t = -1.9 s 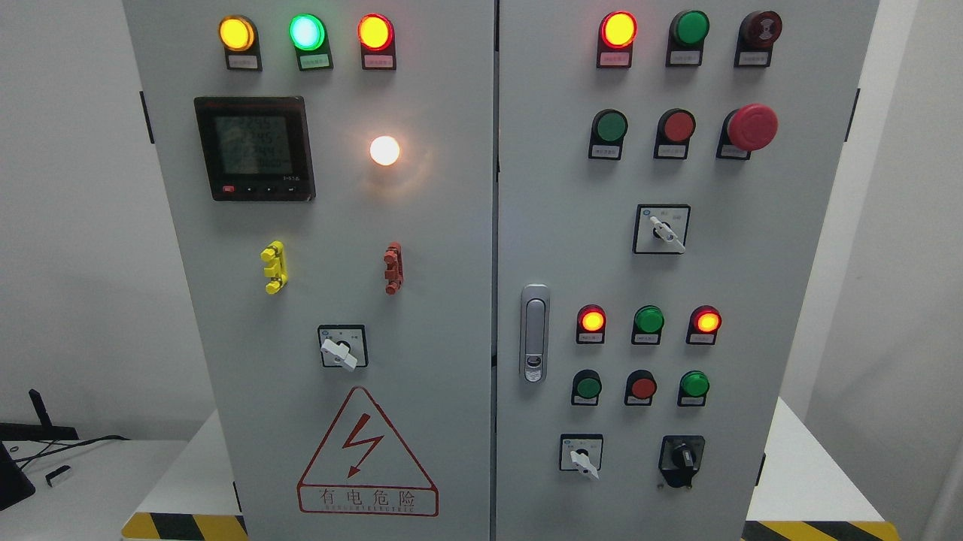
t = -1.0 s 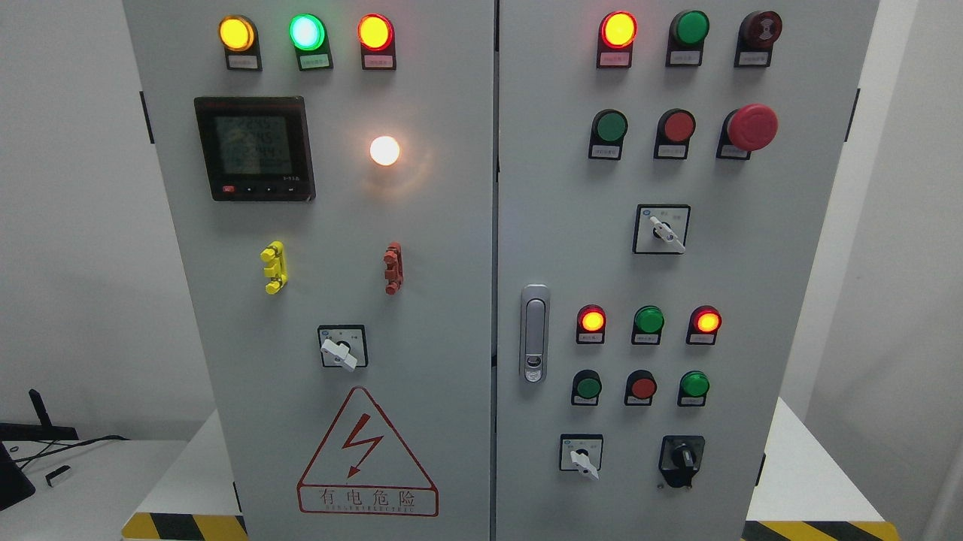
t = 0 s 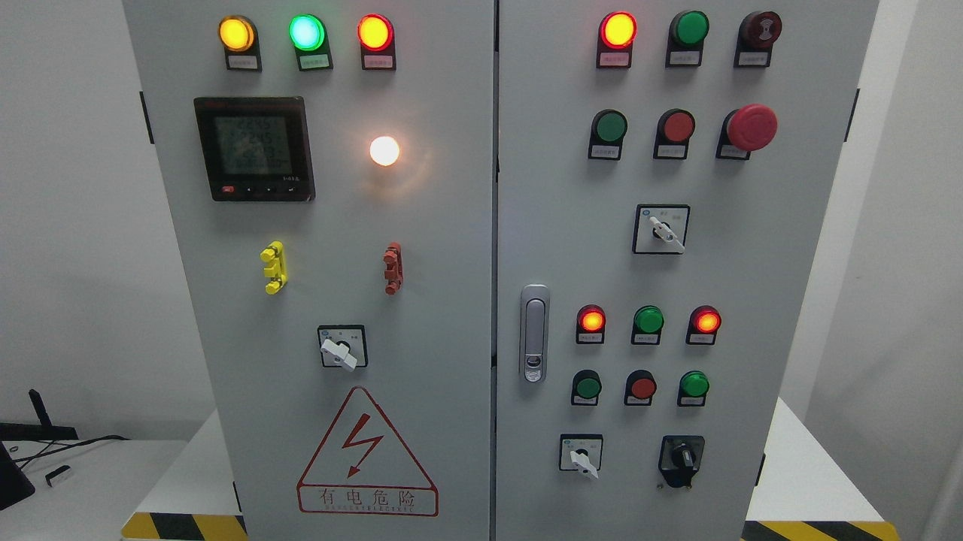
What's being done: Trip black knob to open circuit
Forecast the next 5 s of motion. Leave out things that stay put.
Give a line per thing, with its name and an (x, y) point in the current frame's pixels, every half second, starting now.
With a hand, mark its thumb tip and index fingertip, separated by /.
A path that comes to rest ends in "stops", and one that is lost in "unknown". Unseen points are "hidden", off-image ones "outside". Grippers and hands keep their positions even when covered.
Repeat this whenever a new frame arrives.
right robot hand: outside outside outside outside outside outside outside (718, 526)/(749, 512) (708, 515)/(739, 501) (695, 500)/(725, 486) (688, 495)/(718, 480)

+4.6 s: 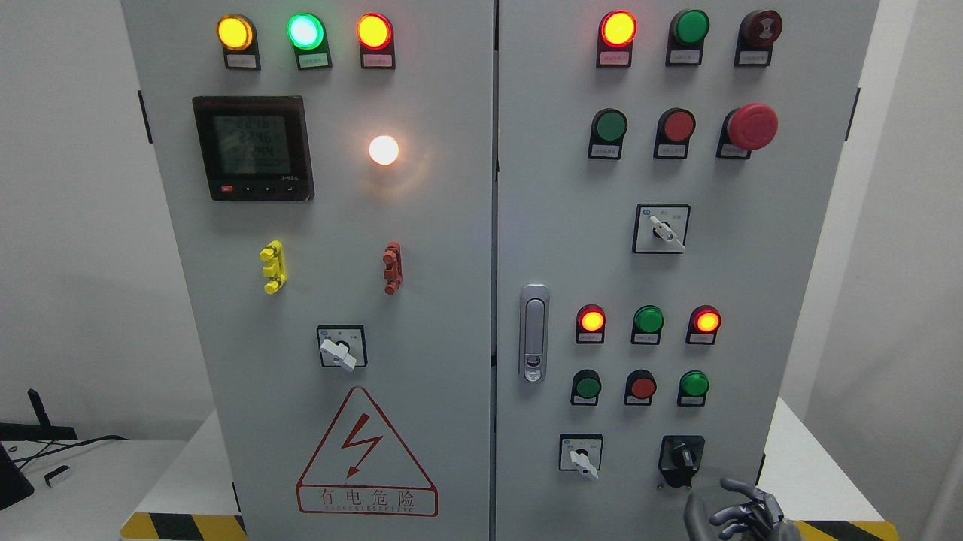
right robot hand: (692, 497)/(722, 482) (687, 494)/(716, 480) (682, 490)/(710, 477) (677, 487)/(704, 475) (673, 482)/(700, 471) (671, 480)/(699, 469) stops

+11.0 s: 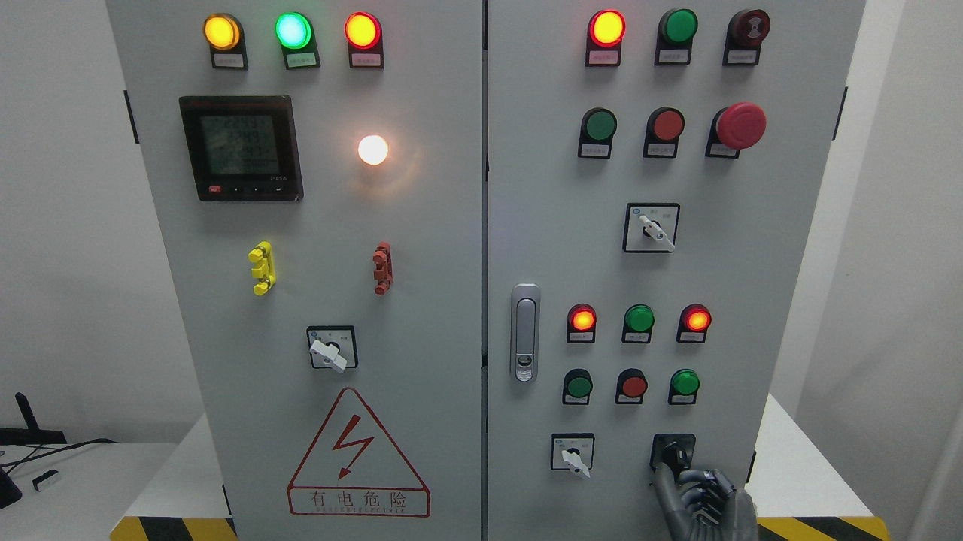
right robot hand: (662, 466)/(679, 475) (656, 465)/(675, 475) (653, 462)/(674, 472) (652, 459)/(673, 471) (651, 457)/(671, 469) stops

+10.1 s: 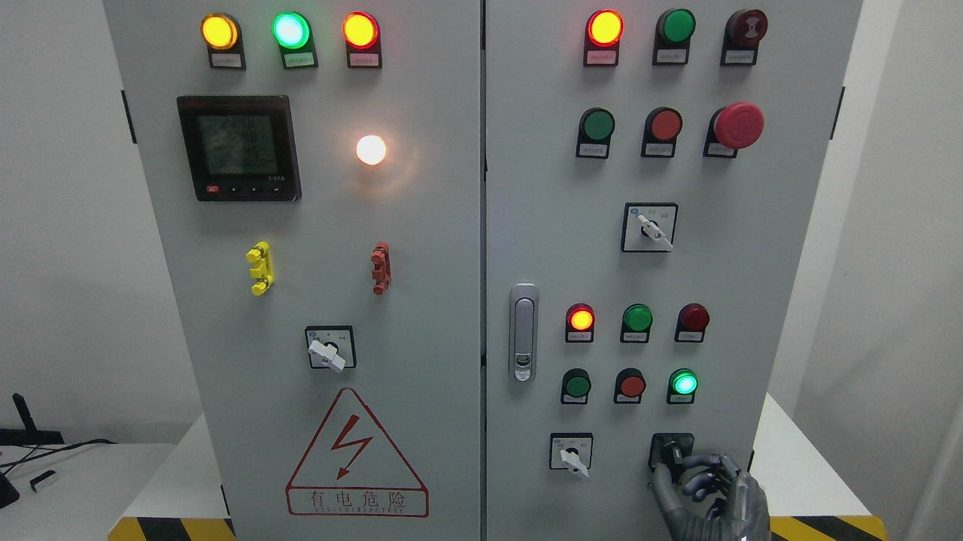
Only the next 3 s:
right robot hand: (661, 467)/(682, 461) (659, 468)/(682, 461) (658, 469)/(683, 461) (661, 475)/(687, 466) (668, 491)/(697, 476) (676, 506)/(707, 487) (680, 515)/(713, 493)

